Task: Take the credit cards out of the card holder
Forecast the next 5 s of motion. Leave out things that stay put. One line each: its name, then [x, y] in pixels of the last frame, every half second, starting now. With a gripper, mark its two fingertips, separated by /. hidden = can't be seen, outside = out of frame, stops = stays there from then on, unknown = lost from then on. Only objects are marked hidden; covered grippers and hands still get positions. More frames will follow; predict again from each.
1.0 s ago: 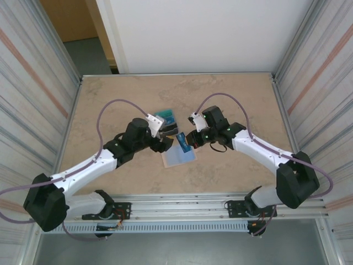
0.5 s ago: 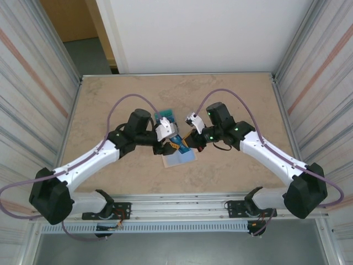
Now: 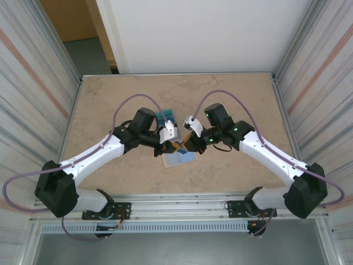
blue credit card: [179, 145] [172, 142] [171, 140] [171, 139] [174, 142] [176, 145] [175, 141] [171, 131] [168, 121] [166, 117] [167, 117]
robot's left gripper: [180, 147]/[180, 147] [170, 142]/[170, 142] [167, 136]/[167, 136] [170, 139]/[170, 139] [163, 130]/[168, 141] [174, 137]/[176, 146] [176, 142]/[176, 142] [162, 119]/[162, 119] [164, 114]/[164, 114] [166, 116]/[166, 116] [167, 116]/[167, 116]
robot's right gripper: [182, 145]/[183, 144] [185, 145]/[193, 134] [179, 142]/[184, 131] [175, 138]/[175, 137] [177, 140]/[177, 140] [180, 143]/[180, 143] [180, 145]/[182, 139] [185, 132]/[198, 122] [194, 121]/[212, 118] stops

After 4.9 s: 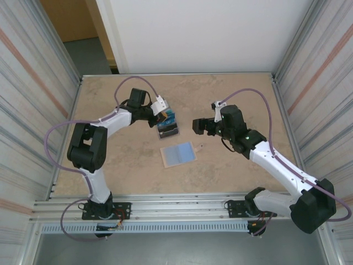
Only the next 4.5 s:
robot's left gripper: [167, 115]/[167, 116] [167, 115]/[167, 116] [166, 116]/[166, 117] [160, 108]/[164, 117] [127, 111]/[145, 122] [103, 127]/[123, 130] [108, 126]/[127, 128] [106, 121]/[125, 122] stops
robot's right gripper: [195, 121]/[213, 119] [195, 121]/[213, 119] [195, 121]/[213, 119] [201, 119]/[220, 118] [224, 121]/[245, 123] [238, 122]/[259, 125] [247, 125]/[267, 130] [241, 126]/[260, 129] [241, 126]/[258, 129] [233, 121]/[251, 121]

